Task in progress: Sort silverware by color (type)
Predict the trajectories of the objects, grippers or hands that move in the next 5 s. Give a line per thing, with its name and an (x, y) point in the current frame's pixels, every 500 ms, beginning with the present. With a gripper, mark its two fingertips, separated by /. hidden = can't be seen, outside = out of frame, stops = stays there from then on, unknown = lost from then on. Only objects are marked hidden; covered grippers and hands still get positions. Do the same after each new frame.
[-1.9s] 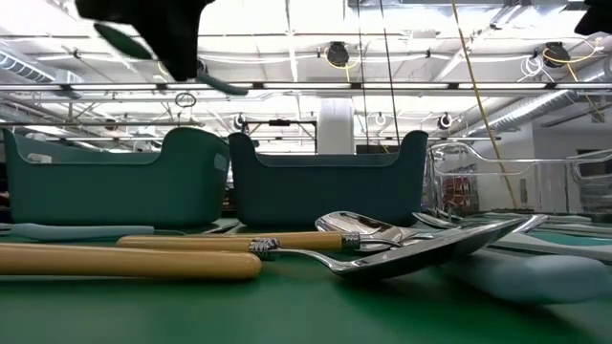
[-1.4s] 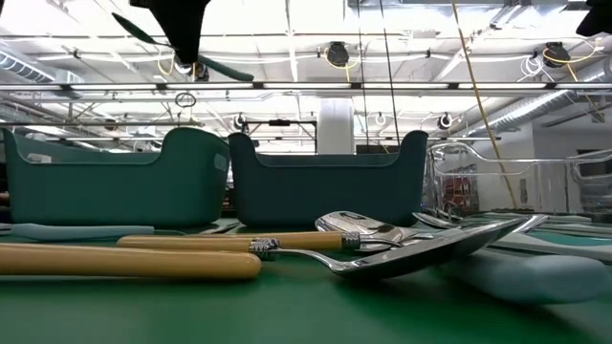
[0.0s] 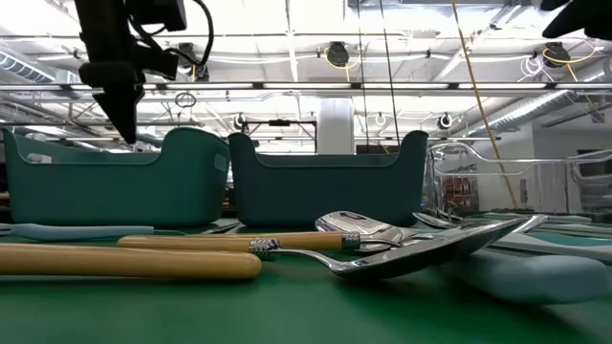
blue-handled spoon: (126, 141) (130, 166) hidden hidden hidden hidden hidden hidden hidden hidden hidden
robot's left gripper: (135, 144)/(134, 145) (139, 174)/(138, 175) (139, 190)/(137, 192) (158, 164)/(159, 165) (182, 99)/(189, 96) (184, 54)/(191, 39) (153, 25)/(161, 0) (167, 55)/(175, 37) (193, 59)/(202, 43) stops
robot's right gripper: (548, 8)/(549, 32) (500, 19)/(507, 40) (469, 35)/(477, 52) (460, 29)/(468, 47) (488, 23)/(492, 44) (535, 22)/(536, 47) (547, 112)/(550, 125) (544, 155)/(555, 162) (507, 162)/(523, 168) (528, 196)/(543, 197) (515, 204)/(531, 205)

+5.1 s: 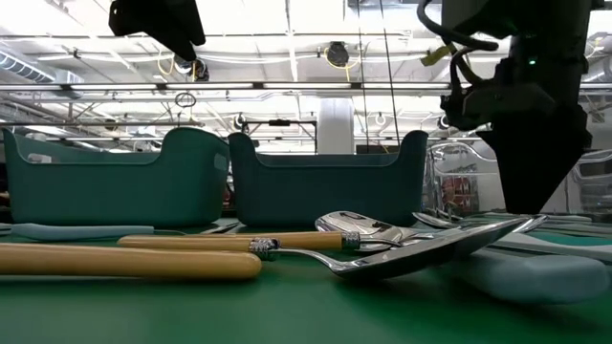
grey-handled spoon: (510, 225) (510, 225) (516, 226) (508, 185) (499, 143) (487, 110) (476, 88) (491, 100) (524, 137) (525, 162) (526, 177)
robot's left gripper: (196, 60)/(204, 44) (196, 60)/(203, 45) (201, 59)/(206, 46) (207, 63)/(213, 51) (215, 69)/(223, 58) (223, 66)/(232, 54) stops
robot's right gripper: (516, 209)/(532, 210) (530, 232)/(545, 233) (536, 235)/(540, 235) (546, 231)/(547, 231) (529, 163)/(528, 165) (508, 103)/(507, 105) (481, 91)/(481, 92) (492, 102)/(492, 103) (527, 136)/(527, 136) (523, 161)/(522, 160) (526, 175)/(525, 175)

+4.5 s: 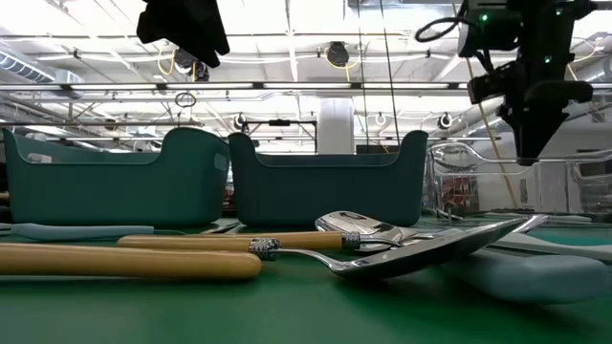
grey-handled spoon: (525, 162) (526, 177) (528, 191) (524, 207) (521, 216) stops
robot's left gripper: (220, 67)/(229, 54) (220, 67)/(229, 54) (220, 67)/(229, 54) (223, 75)/(233, 64) (236, 74)/(246, 62) (237, 79)/(248, 67) (206, 66)/(217, 40) (178, 90)/(182, 65) (149, 160)/(149, 143) (142, 181)/(143, 171) (171, 197)/(178, 193)
robot's right gripper: (523, 161)/(522, 160) (526, 175)/(525, 175) (533, 190)/(532, 189) (513, 193)/(513, 192) (506, 192)/(505, 189) (498, 150)/(504, 155) (488, 102)/(496, 115) (461, 40)/(470, 57) outside/(457, 21) outside/(452, 9) outside/(456, 6)

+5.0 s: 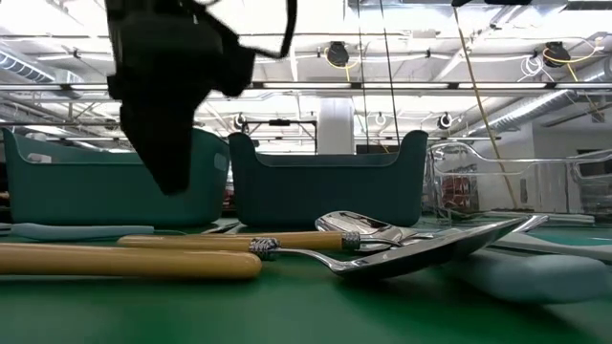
blue-handled spoon: (124, 231) (124, 231) (123, 233) (146, 215) (187, 160) (207, 84) (197, 70) (166, 95) (141, 129) hidden hidden
robot's left gripper: (171, 197)/(178, 193) (140, 231)/(138, 238) (138, 259)/(135, 265) (170, 227)/(170, 229) (198, 163)/(197, 163) (218, 90)/(219, 89) (215, 71)/(218, 71) (160, 100)/(164, 100) (141, 134)/(146, 134) (132, 155)/(139, 156) (128, 160)/(150, 163)
robot's right gripper: outside/(456, 6) outside/(456, 7) outside/(456, 7) outside/(455, 7) outside/(455, 7) outside/(454, 8) outside/(435, 17) (441, 11)/(440, 21) (447, 8)/(444, 15) (443, 10)/(439, 16) outside/(417, 6)

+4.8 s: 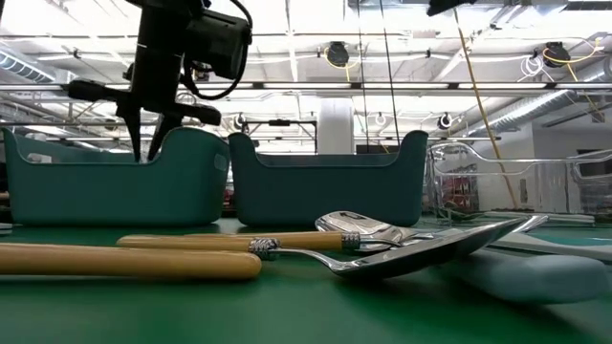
wooden-handled spoon: (19, 259) (19, 259) (19, 259) (19, 259) (19, 259) (19, 259) (19, 259) (19, 259) (18, 270) (20, 275) (73, 238)
robot's left gripper: (136, 162)/(147, 163) (144, 149)/(173, 153) (233, 36)/(251, 27) outside outside outside (50, 34)/outside (15, 201)/outside outside outside (103, 250)/(84, 257)
robot's right gripper: (430, 5)/(428, 14) outside/(415, 4) outside/(417, 1) outside outside outside outside outside outside outside outside

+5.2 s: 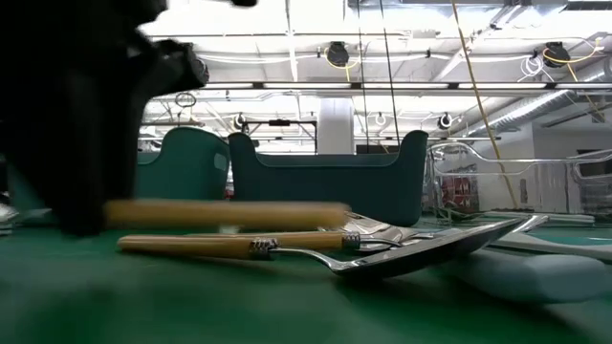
wooden-handled spoon: (103, 214) (193, 112) hidden hidden hidden (342, 10) (338, 59) (348, 78) (358, 97) hidden hidden
robot's left gripper: (119, 225)/(103, 228) (220, 124)/(214, 120) outside outside outside (362, 20)/(369, 15) (331, 64)/(337, 62) (348, 83)/(352, 80) (352, 102)/(355, 99) (353, 128)/(357, 125) (331, 149)/(337, 146)

